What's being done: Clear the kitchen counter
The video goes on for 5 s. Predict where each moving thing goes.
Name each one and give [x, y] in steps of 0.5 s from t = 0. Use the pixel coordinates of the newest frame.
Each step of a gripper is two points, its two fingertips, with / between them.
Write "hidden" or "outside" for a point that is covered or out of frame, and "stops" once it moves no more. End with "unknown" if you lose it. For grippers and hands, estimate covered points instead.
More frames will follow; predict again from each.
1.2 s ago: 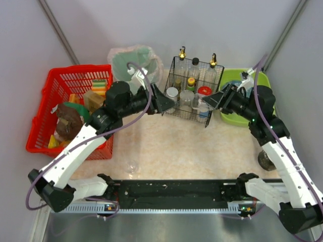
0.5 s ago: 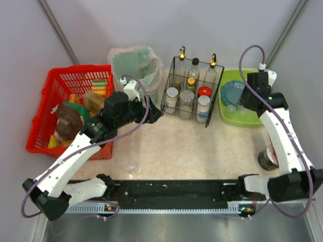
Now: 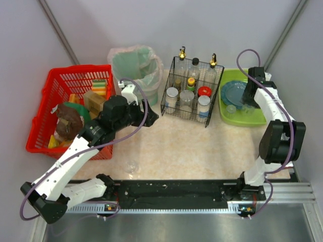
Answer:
clear drinking glass: [248, 108] [244, 110] [244, 113] [245, 113] [245, 113] [245, 113] [245, 113] [245, 113] [245, 113] hidden hidden
clear drinking glass: [132, 167] [132, 167] [132, 167] [132, 167] [132, 167] [132, 167] [132, 167] [132, 167] hidden hidden [192, 106]
robot's left gripper: [146, 115]/[158, 116] [144, 116]/[156, 118] [142, 117]/[154, 119] [138, 121]/[152, 123] [134, 138]/[146, 139] [135, 164]/[146, 165] [132, 164]/[142, 164] [134, 165]/[136, 165] [156, 148]/[156, 148] [188, 120]/[188, 120] [195, 106]/[195, 106]
robot's right gripper: [246, 104]/[255, 107] [242, 107]/[250, 109] [242, 112]/[249, 115] [242, 105]/[257, 112] [248, 94]/[264, 102] [240, 98]/[255, 106] [239, 100]/[253, 107] [237, 102]/[252, 110] [227, 110]/[240, 116] [216, 112]/[224, 114] [196, 112]/[200, 111]

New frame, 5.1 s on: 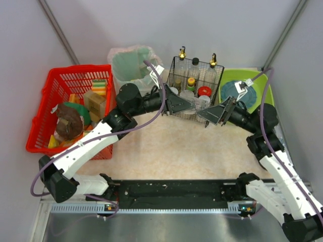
clear drinking glass: [192, 106] [194, 108] [194, 108] [195, 106] [216, 104] [251, 104] [258, 108] [259, 113] stops
robot's left gripper: [195, 105]/[195, 105] [196, 109]/[196, 109] [194, 107]/[194, 107] [190, 108]/[193, 109] [137, 110]/[153, 112] [132, 116]/[150, 122] [138, 119]/[154, 126] [139, 119]/[155, 126] [139, 120]/[155, 127] [139, 118]/[155, 125] [135, 121]/[151, 129]
robot's right gripper: [196, 111]/[199, 110] [198, 105]/[198, 104] [196, 107]/[196, 107] [196, 106]/[197, 106] [219, 99]/[226, 102] [252, 98]/[261, 102] [259, 106]/[266, 110] [255, 113]/[263, 117] [253, 111]/[266, 118] [261, 93]/[278, 103] [248, 111]/[266, 119]

